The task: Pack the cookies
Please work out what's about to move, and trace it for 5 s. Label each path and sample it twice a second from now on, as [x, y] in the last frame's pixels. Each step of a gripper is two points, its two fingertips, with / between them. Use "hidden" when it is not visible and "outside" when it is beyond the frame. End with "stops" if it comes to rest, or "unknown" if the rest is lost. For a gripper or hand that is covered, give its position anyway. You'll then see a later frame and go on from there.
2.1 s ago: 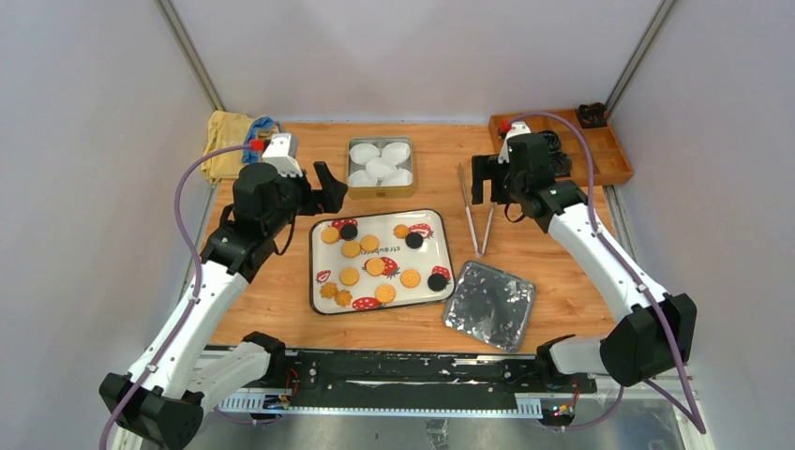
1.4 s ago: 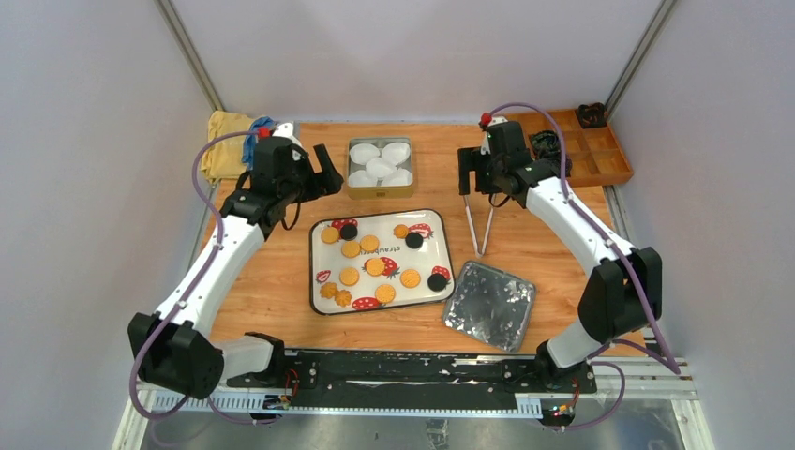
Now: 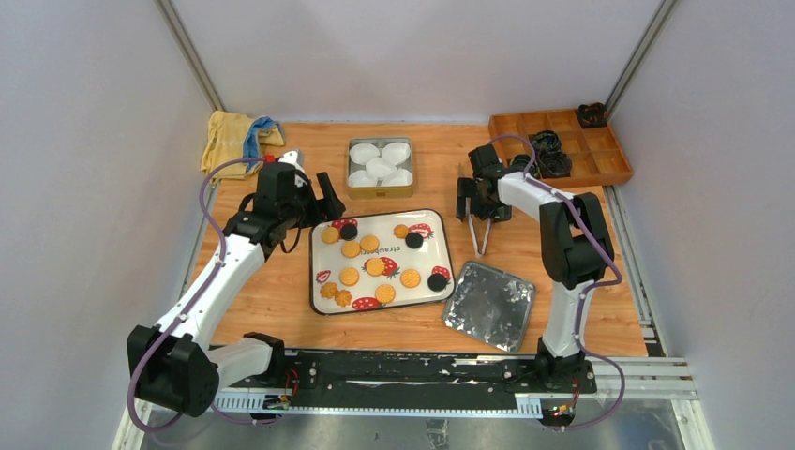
metal tongs: [478, 211] [472, 197] [467, 184] [457, 201] [443, 233] [433, 272] [436, 271] [435, 268] [430, 256] [406, 195] [411, 175]
dark round cookie: [414, 240] [414, 240] [414, 240] [414, 240] [414, 240] [414, 240] [414, 240] [413, 240] [407, 231] [386, 170] [396, 154]
robot's right gripper: [463, 219]/[493, 221] [468, 219]/[490, 220] [458, 190]/[479, 189] [452, 203]/[473, 198] [451, 238]/[467, 230] [436, 281]/[457, 270] [436, 280]/[454, 270] [431, 279]/[445, 272] [426, 266]/[440, 260] [402, 199]/[415, 193] [407, 177]/[419, 172]

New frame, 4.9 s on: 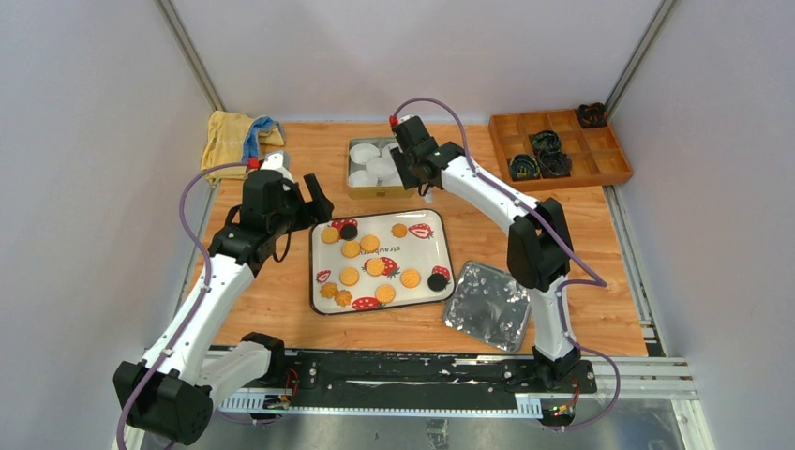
metal tongs: [411, 175] [411, 174] [409, 172] [410, 175] [404, 234] [424, 258] [420, 260] [404, 219] [402, 219] [408, 244] [411, 253]
robot's right gripper: [409, 180]/[421, 175] [409, 176]/[421, 171] [407, 179]/[419, 173] [409, 181]/[424, 175] [411, 242]/[425, 231] [423, 265]/[436, 258] [419, 271]/[432, 264] [398, 220]/[409, 214] [392, 204]/[401, 198] [411, 256]/[423, 248] [410, 260]/[424, 252]

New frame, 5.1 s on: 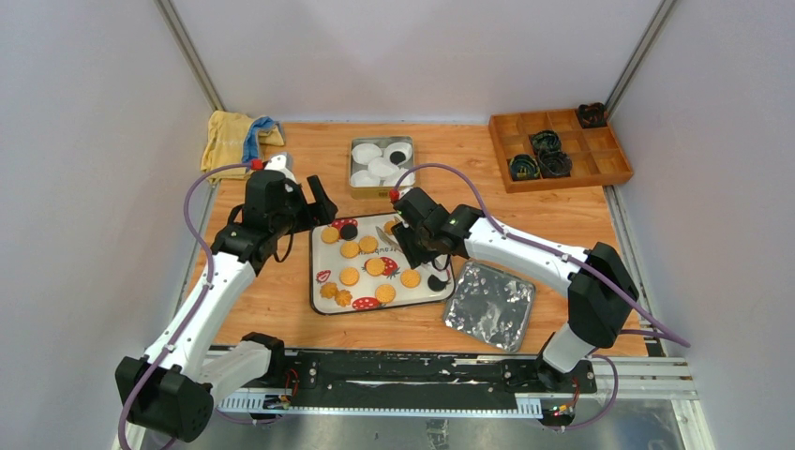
metal tongs: [411, 252] [415, 248] [416, 248] [409, 232] [392, 187] [384, 169] [380, 167] [383, 171] [384, 174] [393, 190] [399, 229]
orange round cookie: [391, 227] [395, 227] [397, 226] [387, 206] [366, 159] [370, 147] [364, 148] [365, 155] stops
robot's right gripper: [410, 260]/[425, 251] [413, 256]/[428, 248] [416, 259]/[430, 251] [413, 256]/[424, 251] [387, 188]/[399, 183] [380, 178]/[390, 174] [379, 175]/[388, 170] [382, 177]/[391, 173] [379, 179]/[394, 172] [397, 180]/[413, 173] [401, 264]/[416, 253]

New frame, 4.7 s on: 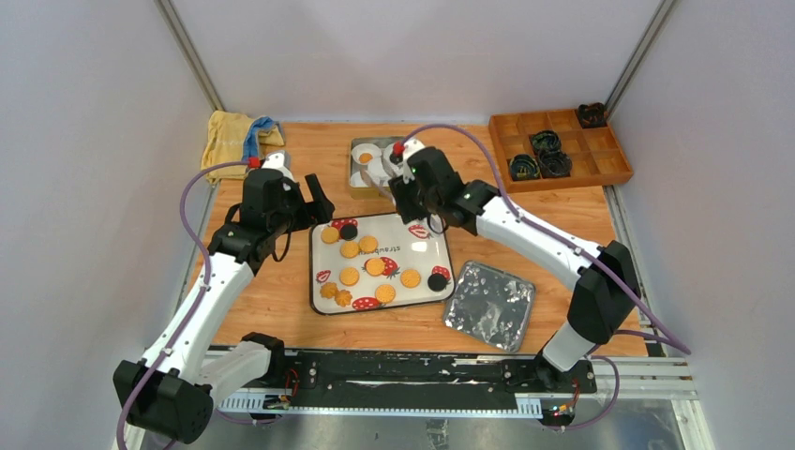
metal tongs: [397, 201] [401, 255] [401, 264] [400, 270] [398, 265] [397, 190] [396, 181] [395, 179] [395, 182] [396, 185] [408, 196]
orange round cookie: [368, 244] [368, 244] [368, 244] [369, 244] [371, 240] [374, 155] [376, 152] [378, 153] [378, 160] [377, 167] [376, 169]
robot's right gripper: [398, 209]/[413, 201] [401, 266]/[417, 255] [400, 275]/[416, 263] [401, 280]/[415, 269] [398, 275]/[409, 267] [396, 203]/[408, 196] [396, 190]/[407, 184] [395, 185]/[406, 179] [394, 187]/[405, 181] [393, 190]/[408, 183] [408, 202]/[423, 195]

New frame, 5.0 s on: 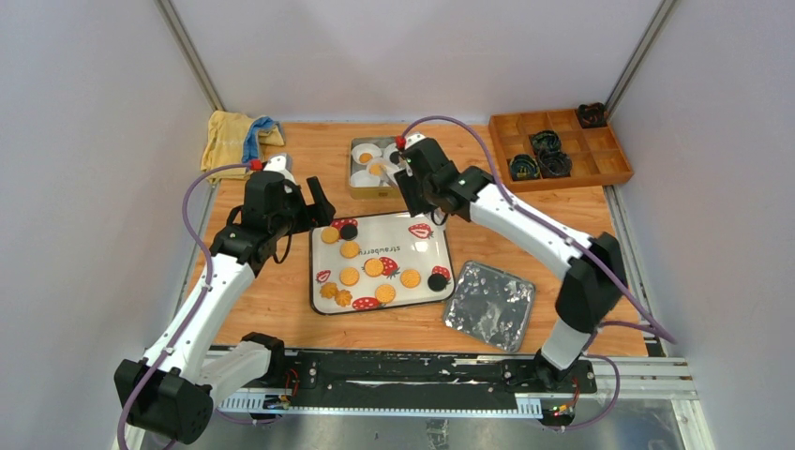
metal tongs: [410, 198] [406, 261] [406, 285] [407, 282] [412, 228] [413, 197] [411, 196] [410, 195] [409, 194] [413, 204] [401, 256]
orange round cookie: [373, 267] [373, 267] [373, 267] [376, 257] [390, 200] hidden hidden [396, 180] stops
robot's right gripper: [410, 205]/[425, 197] [408, 277]/[421, 266] [403, 297]/[416, 285] [405, 299]/[416, 289] [402, 238]/[416, 230] [407, 204]/[420, 198] [414, 197]/[427, 192] [410, 200]/[423, 194] [409, 200]/[425, 193] [410, 213]/[426, 206] [400, 270]/[414, 258]

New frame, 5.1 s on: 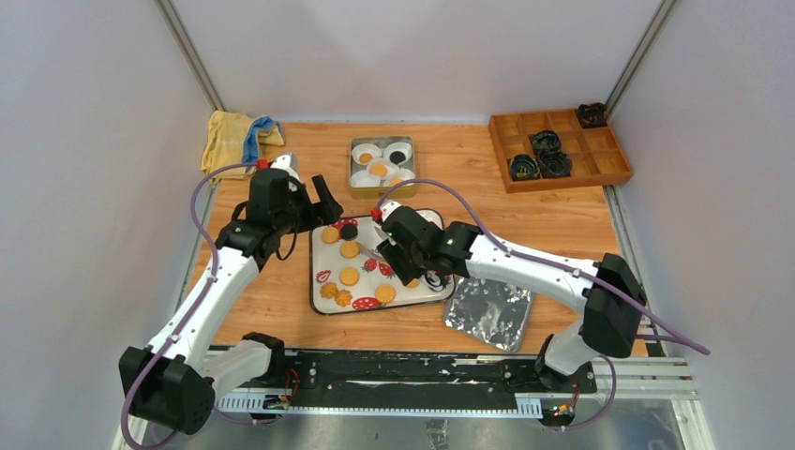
metal tongs: [399, 265] [385, 260] [379, 257] [380, 248] [394, 201] [387, 196] [383, 199] [383, 199] [400, 194] [458, 215] [479, 224]
dark round cookie: [348, 231] [348, 231] [348, 231] [351, 222] [370, 169] [365, 171] [361, 174] [360, 180] stops
robot's right gripper: [399, 272]/[413, 260] [392, 274]/[405, 262] [378, 269]/[390, 258] [381, 259]/[392, 250] [390, 199]/[403, 192] [384, 202]/[396, 195] [382, 206]/[393, 199] [378, 206]/[393, 197] [404, 198]/[418, 191] [460, 225]/[472, 222] [475, 230]/[485, 229]

